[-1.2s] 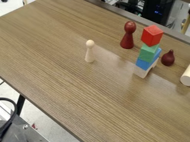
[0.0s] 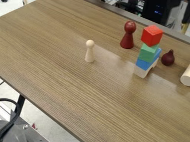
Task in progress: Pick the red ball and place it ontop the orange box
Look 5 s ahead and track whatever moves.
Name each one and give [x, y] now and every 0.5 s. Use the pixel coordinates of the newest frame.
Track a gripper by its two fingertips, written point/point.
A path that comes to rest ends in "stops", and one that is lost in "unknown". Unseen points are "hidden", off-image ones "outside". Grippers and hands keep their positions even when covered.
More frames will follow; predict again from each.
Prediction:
dark red pear-shaped ball: [168, 58] [168, 58] [168, 58] [168, 58] [168, 58] [168, 59] [172, 54] [175, 40] [171, 25] [161, 16] [157, 17]
black robot gripper: [186, 16]/[189, 31] [178, 26]/[189, 42] [177, 37]/[186, 53] [173, 43]/[181, 59] [169, 50]/[176, 65] [165, 55]/[171, 69] [168, 52]/[174, 64] [169, 39]/[177, 51] [165, 24]/[175, 36] [156, 15]/[165, 27] [152, 17]/[161, 28]

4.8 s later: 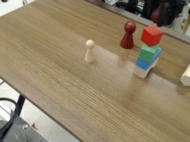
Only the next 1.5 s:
dark red pear-shaped ball: [158, 15] [156, 20] [154, 23] [155, 24]
black robot gripper: [153, 15]/[162, 26] [151, 19]/[159, 31] [148, 22]/[157, 33] [146, 19]/[158, 35]

